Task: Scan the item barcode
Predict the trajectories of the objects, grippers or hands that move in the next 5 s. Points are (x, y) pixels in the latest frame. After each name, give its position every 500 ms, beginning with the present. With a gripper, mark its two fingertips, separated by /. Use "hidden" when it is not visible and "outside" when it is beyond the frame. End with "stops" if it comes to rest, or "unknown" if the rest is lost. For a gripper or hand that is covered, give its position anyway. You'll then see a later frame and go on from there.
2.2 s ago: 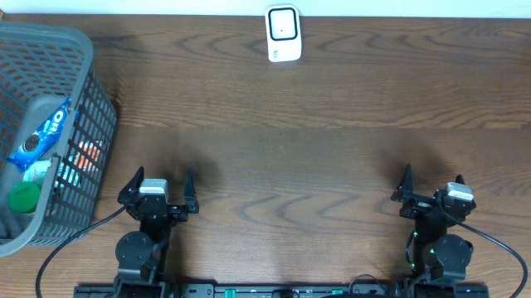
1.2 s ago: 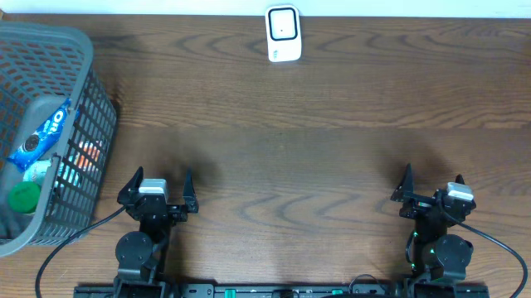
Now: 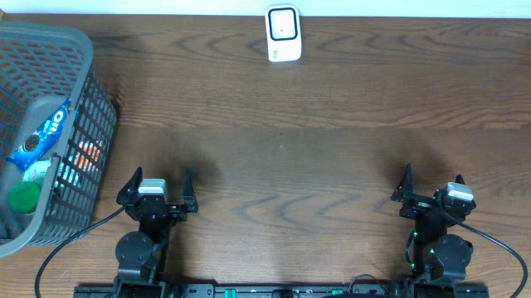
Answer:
robot's left gripper: (142, 169)/(186, 169) (153, 161)/(197, 168) (128, 131)/(180, 129) (44, 128)/(99, 99) outside outside/(12, 158) outside/(11, 169) (4, 212)/(31, 175) (25, 212)/(50, 178) (44, 219)/(63, 193) (17, 209)/(36, 182)

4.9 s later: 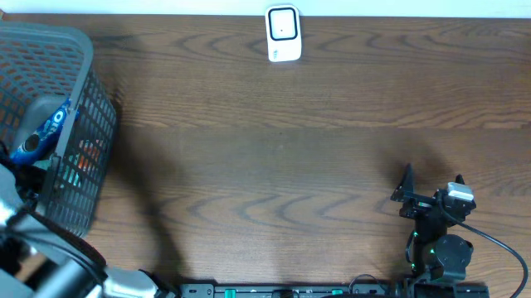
small jar with green lid: hidden hidden (138, 79) hidden hidden hidden (269, 135) stops
light teal packet: (48, 175) (48, 175) (48, 175) (48, 175) (48, 175) (48, 175) (48, 175) (48, 175) (48, 175) (48, 175) (37, 163)
robot's left gripper: (29, 214)/(47, 188) outside/(9, 140) (139, 90)/(172, 83) (242, 126)/(269, 129) (256, 139)/(280, 144) (249, 130)/(285, 144) (84, 98)/(145, 85) outside/(11, 126) (48, 186)/(60, 152) (58, 187)/(67, 157) (50, 191)/(58, 176)

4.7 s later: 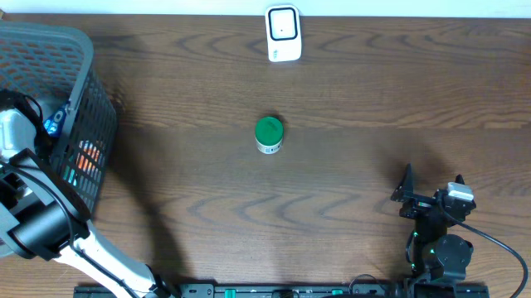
light teal packet: (48, 175) (30, 155) (123, 116) (203, 116) (225, 132) stops
robot's left gripper: (56, 184)/(63, 168) (24, 174)/(30, 155) (112, 112)/(126, 94) (205, 127)/(223, 118) (217, 139)/(233, 133) (173, 110)/(212, 90) outside/(7, 102) (25, 174)/(37, 130) (62, 173)/(69, 136) (78, 166)/(83, 130) (90, 174)/(96, 149)

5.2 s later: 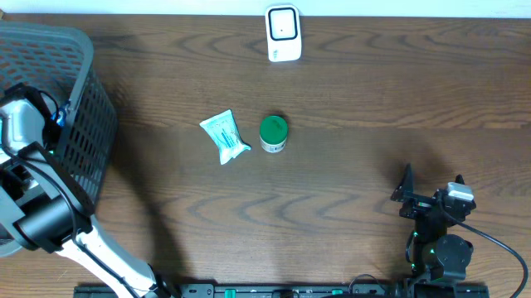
robot's left gripper: (88, 174)/(92, 156) (26, 142)/(29, 118) (145, 82)/(161, 64) (324, 132)/(346, 133) (314, 161)/(339, 168) (327, 118)/(366, 128) (223, 32)/(271, 25) (71, 61)/(115, 33) outside (15, 148)/(5, 106) (37, 149)/(28, 113)

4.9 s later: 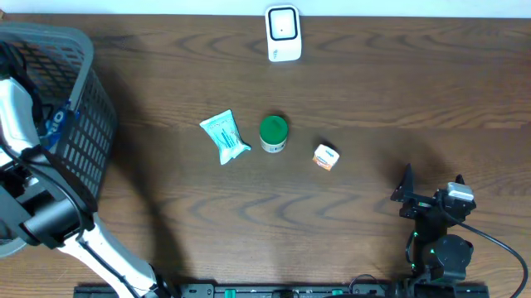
blue Oreo pack: (43, 135) (43, 135) (41, 132) (6, 92) (143, 56) (278, 106) (300, 118) (299, 117) (298, 115) (298, 107) (301, 101)
robot's left gripper: (33, 148)/(24, 111) (52, 153)/(43, 120) (43, 143)/(43, 141) outside (124, 49)/(125, 47) (267, 97)/(269, 96) (301, 123)/(302, 120) (310, 120)/(311, 117) (309, 110)/(310, 108) (307, 105)/(307, 106) (309, 98)/(309, 100)

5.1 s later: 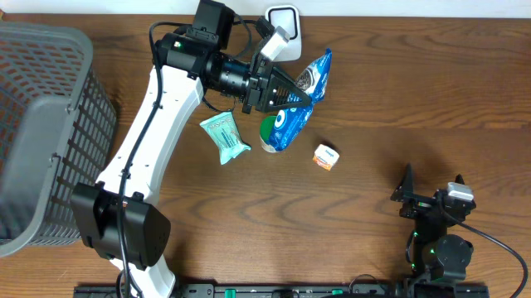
blue Oreo pack: (301, 100) (288, 71) (271, 25) (275, 37) (277, 41) (278, 37) (302, 54) (333, 77) (356, 95) (374, 109) (374, 109)
robot's left gripper: (309, 98)/(309, 100) (291, 64)/(293, 65) (267, 8)/(269, 9) (271, 41)/(273, 42) (274, 54)/(275, 56) (273, 24)/(273, 26) (289, 53)/(290, 55) (357, 77)/(358, 78) (390, 101)/(403, 113) (312, 32)/(353, 55) (144, 23)/(197, 29)
robot's right gripper: (410, 164)/(456, 174) (410, 164)/(456, 174) (410, 164)/(456, 174) (410, 164)/(456, 174) (410, 164)/(456, 174) (410, 164)/(456, 174) (410, 164)/(456, 174) (410, 164)/(456, 174) (409, 164)/(454, 174) (403, 166)/(445, 178) (379, 114)/(410, 133)

